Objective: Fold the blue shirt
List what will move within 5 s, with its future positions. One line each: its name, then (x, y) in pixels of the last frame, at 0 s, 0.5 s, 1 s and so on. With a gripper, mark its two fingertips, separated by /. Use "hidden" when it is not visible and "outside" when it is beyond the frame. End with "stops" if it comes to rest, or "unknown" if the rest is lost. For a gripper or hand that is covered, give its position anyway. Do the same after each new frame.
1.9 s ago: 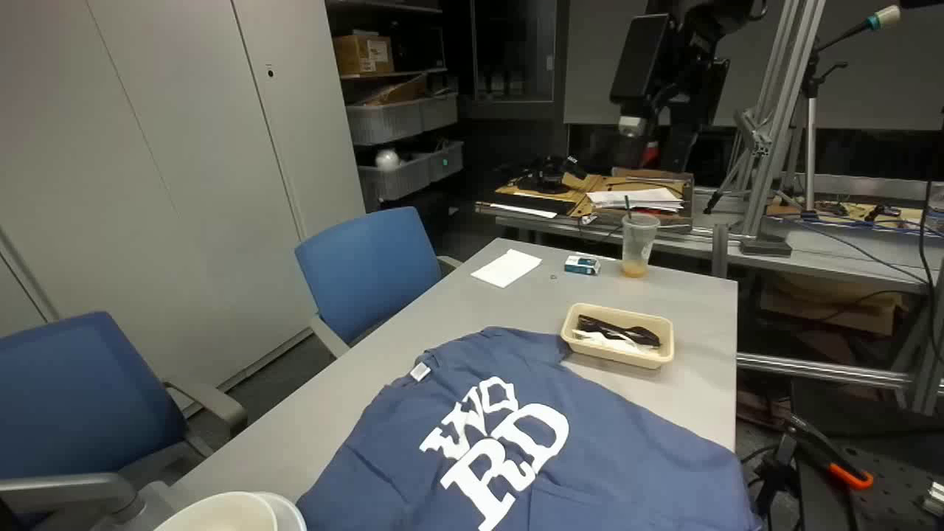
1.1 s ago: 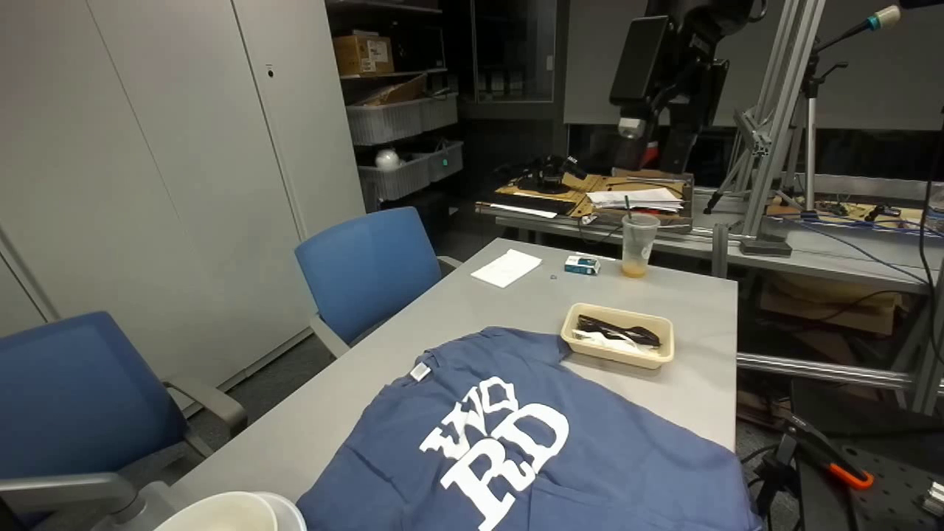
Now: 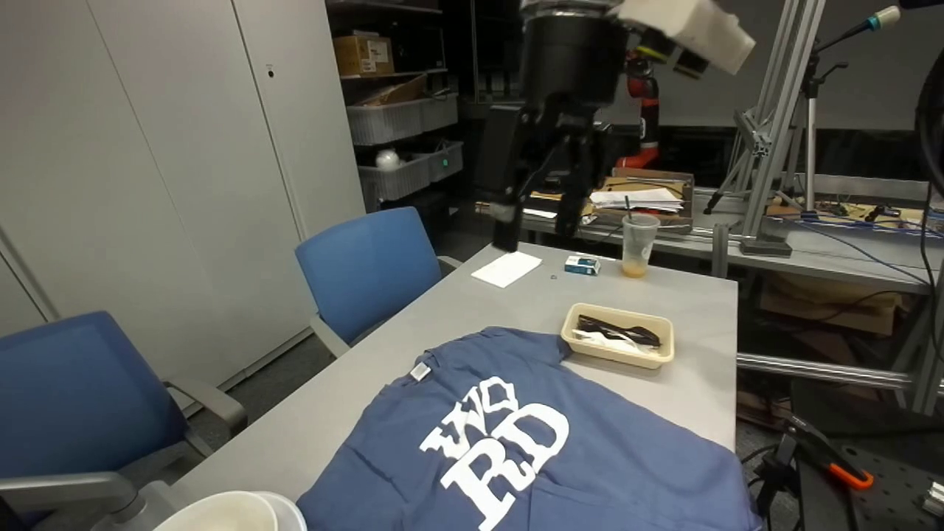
gripper: (565, 231)/(509, 245) (511, 271)/(445, 292) (525, 288)/(466, 312) (562, 340)/(519, 372) (567, 351)/(525, 384) (577, 395)/(556, 441) (576, 409)/(565, 458) (558, 418)/(555, 470) (538, 443)/(549, 493) (546, 463)/(564, 508) (549, 473)/(569, 517)

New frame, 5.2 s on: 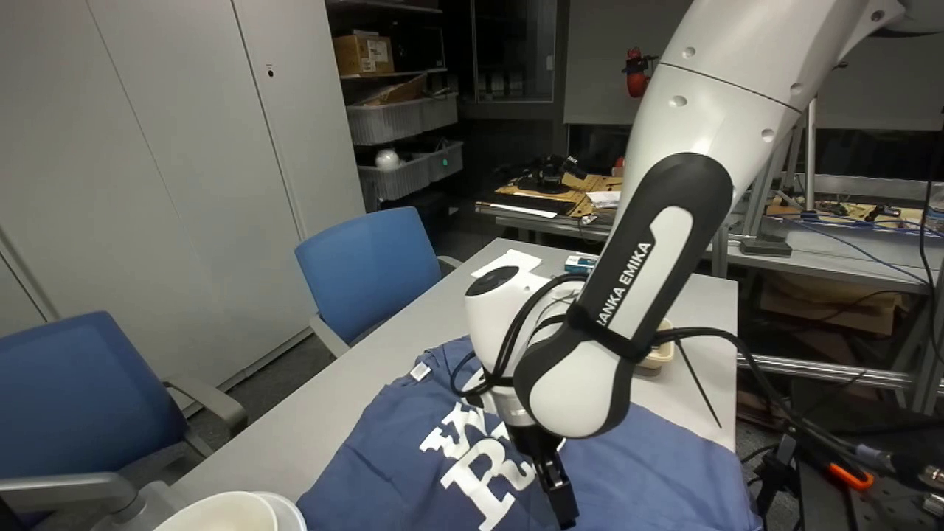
blue shirt with white lettering: (522, 453) (522, 453) (522, 453) (522, 453) (522, 453) (522, 453) (520, 452) (506, 447) (473, 438) (463, 438) (457, 436)
gripper: (548, 478)/(568, 522) (549, 492)/(560, 517) (549, 498)/(556, 514) (545, 484)/(563, 526) (563, 506)/(570, 521) (563, 505)/(572, 522) (554, 499)/(555, 501) (496, 421)/(496, 423) (409, 380)/(409, 382) (386, 395)/(386, 396) (363, 398)/(362, 409)

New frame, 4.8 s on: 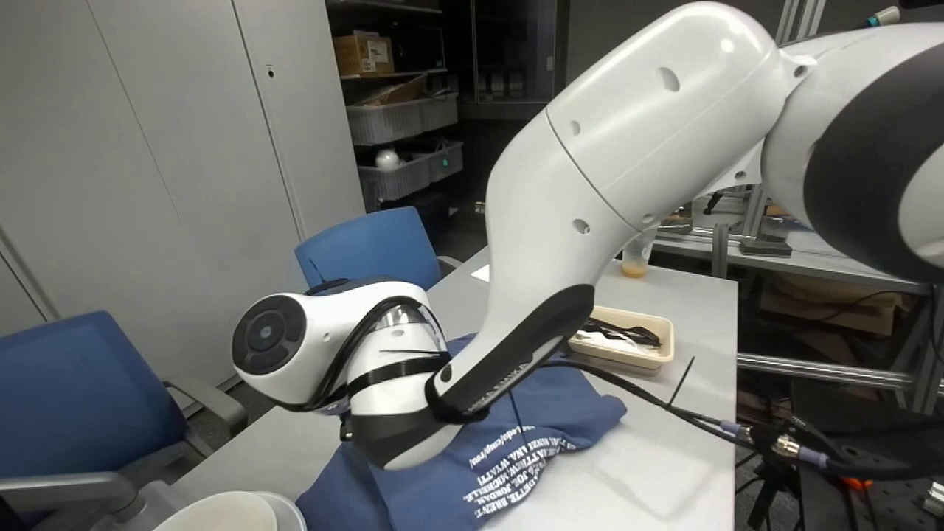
gripper: (370, 400)/(370, 402) (367, 400)/(361, 431) (414, 373)/(408, 425) (472, 329)/(471, 376) (504, 320)/(503, 365) (515, 316)/(515, 358) (544, 317)/(548, 351) (553, 337)/(561, 366) (549, 342)/(558, 367) (558, 352)/(569, 374) (557, 368)/(566, 387)

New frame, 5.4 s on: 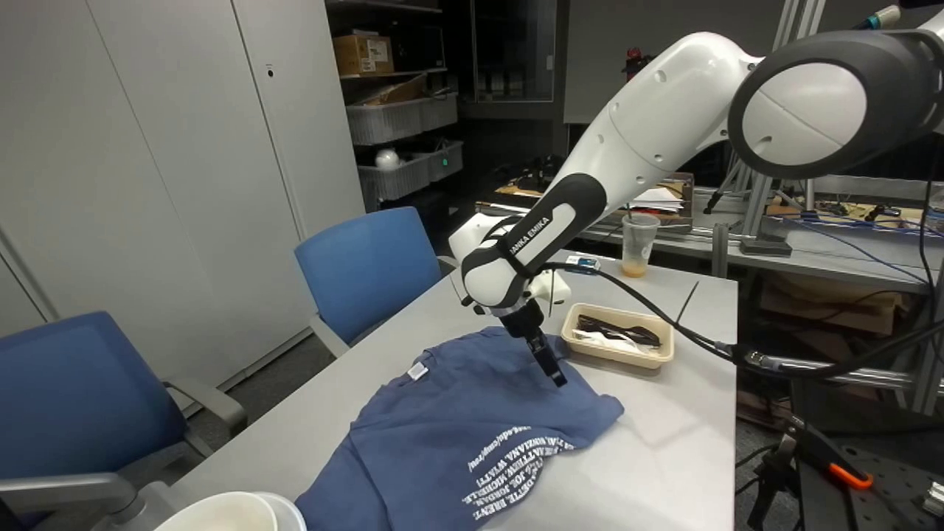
gripper: (556, 362)/(564, 382) (568, 356)/(577, 375) (573, 357)/(581, 375) (572, 351)/(576, 371) (572, 350)/(575, 371) (574, 349)/(575, 372) (580, 372)/(580, 396) (586, 399)/(586, 406) (585, 392)/(586, 409) (580, 371)/(580, 399) (567, 364)/(565, 385)

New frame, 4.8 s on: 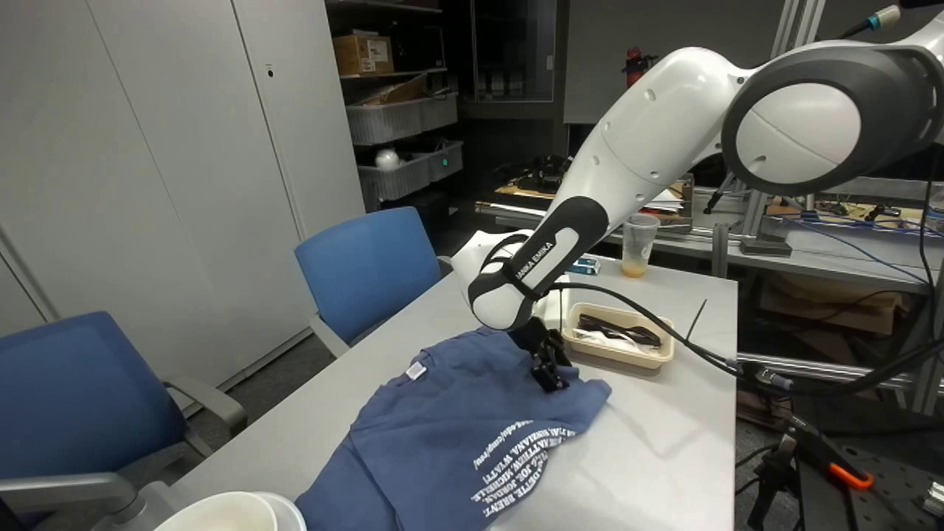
gripper: (571, 368)/(570, 389) (564, 357)/(562, 382) (564, 354)/(562, 376) (572, 358)/(571, 378) (579, 368)/(578, 382) (576, 377)/(576, 378) (556, 333)/(556, 334) (531, 291)/(531, 292) (518, 293)/(517, 294) (462, 313)/(462, 314) (450, 306)/(449, 307)

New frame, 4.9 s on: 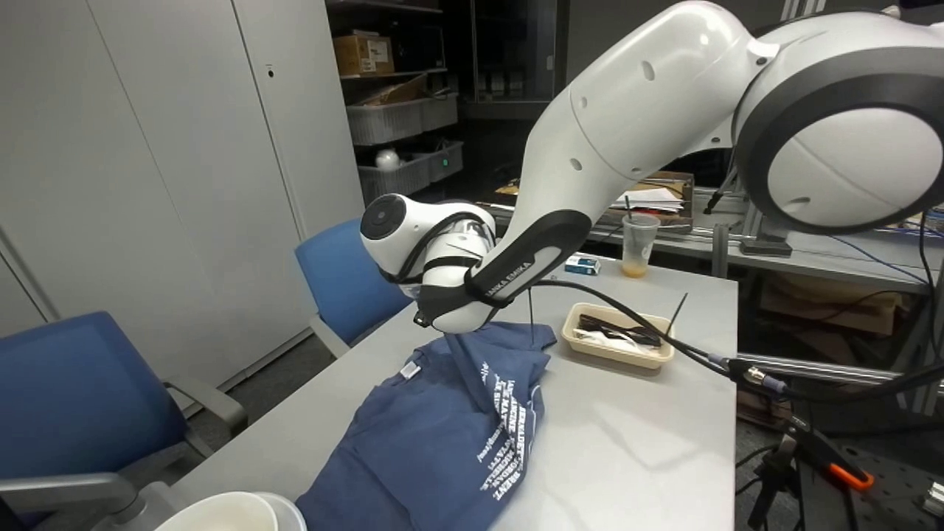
blue shirt with white lettering: (438, 431) (437, 431) (437, 432) (437, 432) (437, 432) (437, 432) (437, 432) (438, 431) (448, 429) (476, 437) (504, 445)
gripper: (449, 310)/(448, 311) (459, 296)/(449, 312) (452, 321)/(432, 357) (467, 356)/(454, 390) (484, 378)/(476, 412) (470, 375)/(458, 406) (458, 365)/(443, 395) (468, 380)/(453, 407) (482, 376)/(467, 403) (516, 382)/(502, 411) (526, 401)/(515, 432)

